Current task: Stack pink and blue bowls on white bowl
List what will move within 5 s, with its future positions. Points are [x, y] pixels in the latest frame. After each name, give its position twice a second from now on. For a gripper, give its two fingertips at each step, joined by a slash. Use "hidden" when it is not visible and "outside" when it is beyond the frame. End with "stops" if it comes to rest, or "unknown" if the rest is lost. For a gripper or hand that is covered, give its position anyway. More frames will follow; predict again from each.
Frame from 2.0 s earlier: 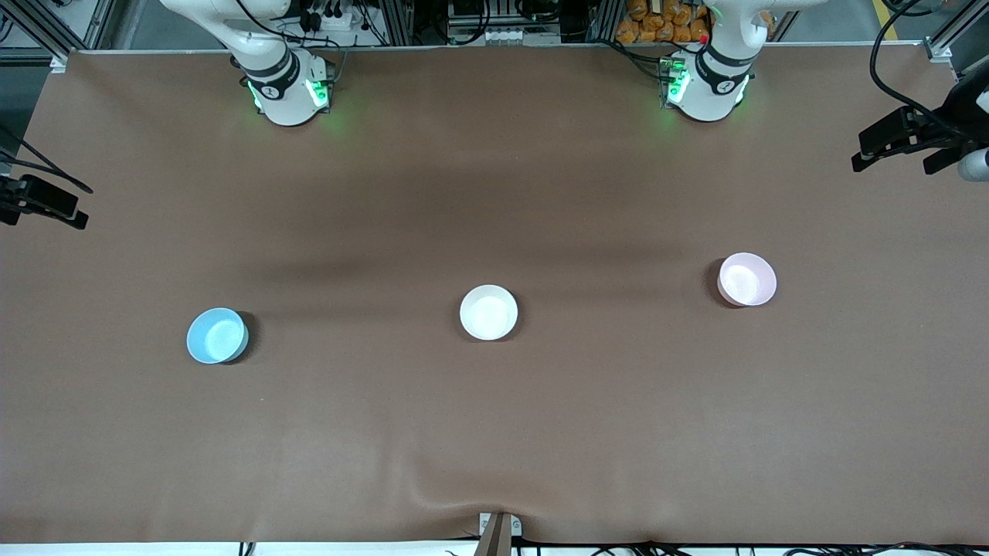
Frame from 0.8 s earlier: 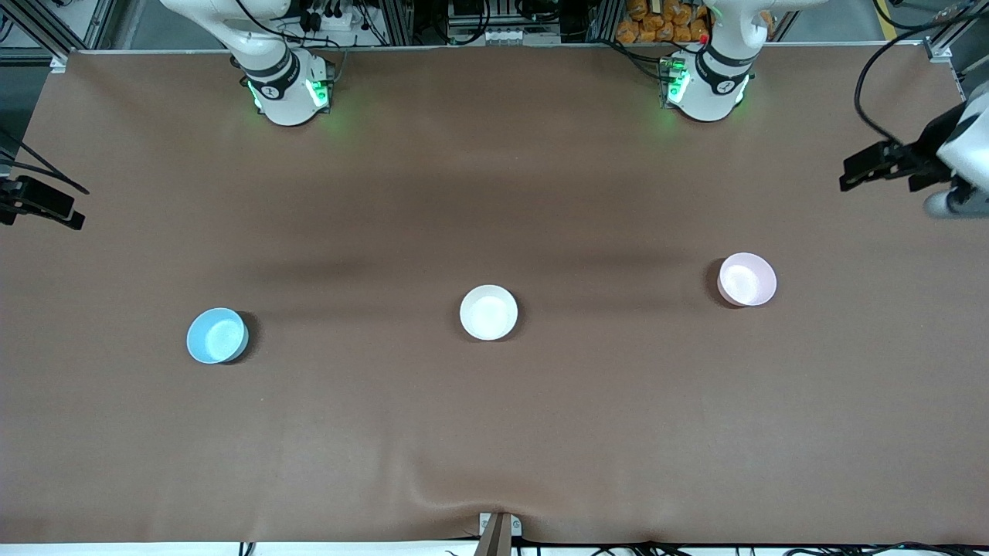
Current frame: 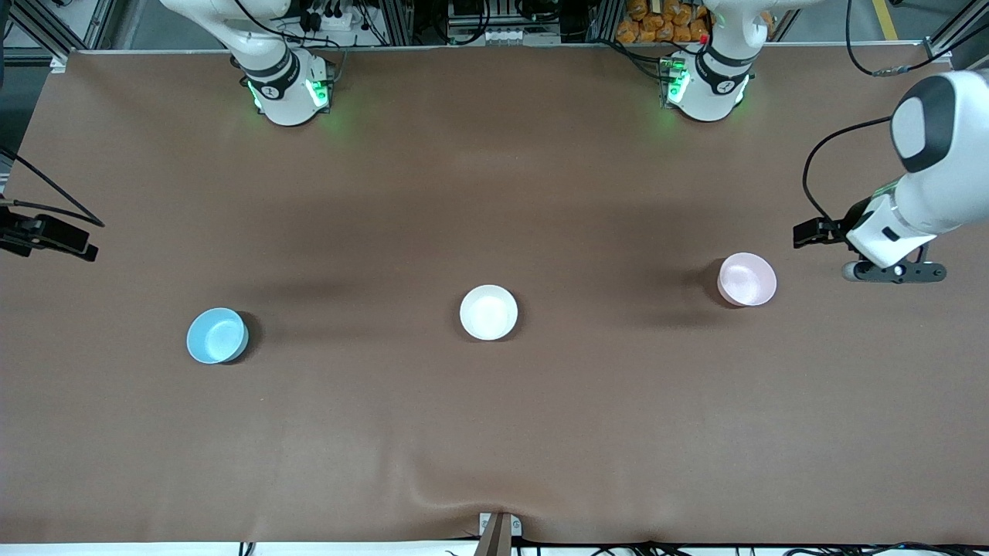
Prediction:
pink bowl: [746, 280] [746, 280] [746, 280] [744, 280] [705, 287] [665, 294] [619, 300] [550, 302] [502, 305] [491, 307] [490, 308]
blue bowl: [218, 335] [218, 335] [218, 335] [218, 335] [218, 335] [219, 335] [216, 337] [200, 346] [188, 343] [213, 328] [252, 310]
robot's left gripper: [798, 239]/[849, 239] [775, 252]/[817, 253] [769, 271]/[799, 273] [768, 275]/[777, 275] [767, 278]/[768, 278] [724, 291]/[725, 291] [645, 297]/[647, 297] [577, 298]/[578, 297] [526, 298]/[528, 298] [520, 304]/[521, 304] [514, 304]/[515, 304]
robot's right gripper: [33, 251]/[92, 255] [49, 283]/[105, 289] [79, 329]/[129, 335] [121, 337]/[167, 342] [159, 328]/[200, 332] [184, 324]/[215, 327] [198, 333]/[200, 333] [180, 346]/[182, 347] [164, 344]/[165, 344] [152, 331]/[153, 331] [199, 311]/[200, 311]

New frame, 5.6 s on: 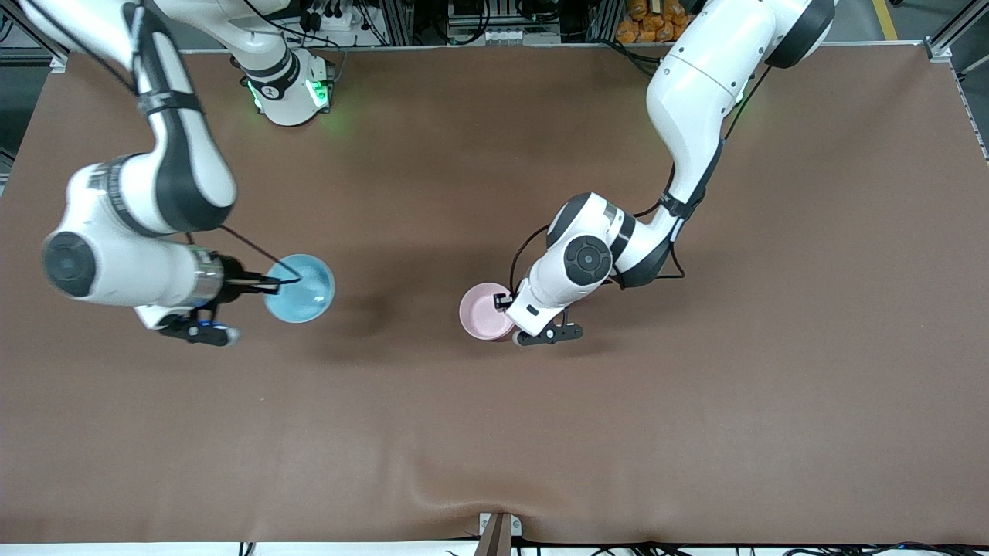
blue bowl: [300, 289] [376, 285] [427, 290] [455, 294] [479, 298] [484, 303] [487, 307] stops
robot's left gripper: [507, 306]/[525, 304] [523, 327]/[564, 318] [582, 331]/[629, 320] [664, 329]/[715, 320] [778, 283]/[836, 276] [839, 203]/[907, 199] [855, 157]/[925, 152] [858, 162]/[927, 159] stops
robot's right gripper: [276, 284]/[278, 284] [355, 279]/[357, 280] [397, 286]/[398, 286] [444, 279]/[446, 280] [458, 287]/[459, 288] [463, 293]/[465, 293] [465, 295]/[466, 295] [463, 294]/[472, 299] [372, 308]/[409, 325] [202, 298]/[247, 307] [58, 248]/[114, 250]

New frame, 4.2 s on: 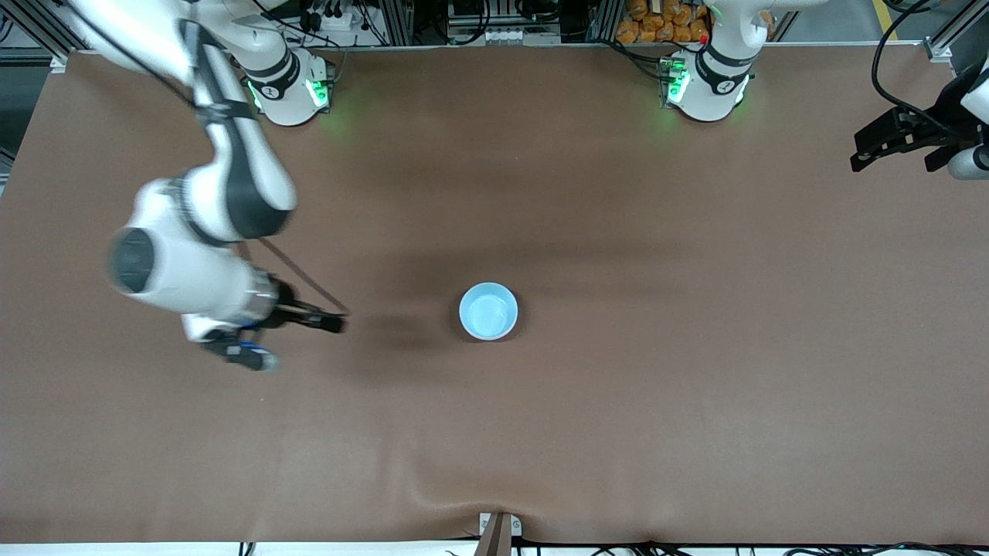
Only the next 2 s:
robot's right gripper: [301, 312]/[341, 326] [126, 277]/[176, 281] [31, 232]/[93, 234] [29, 205]/[90, 211] [31, 203]/[92, 210]

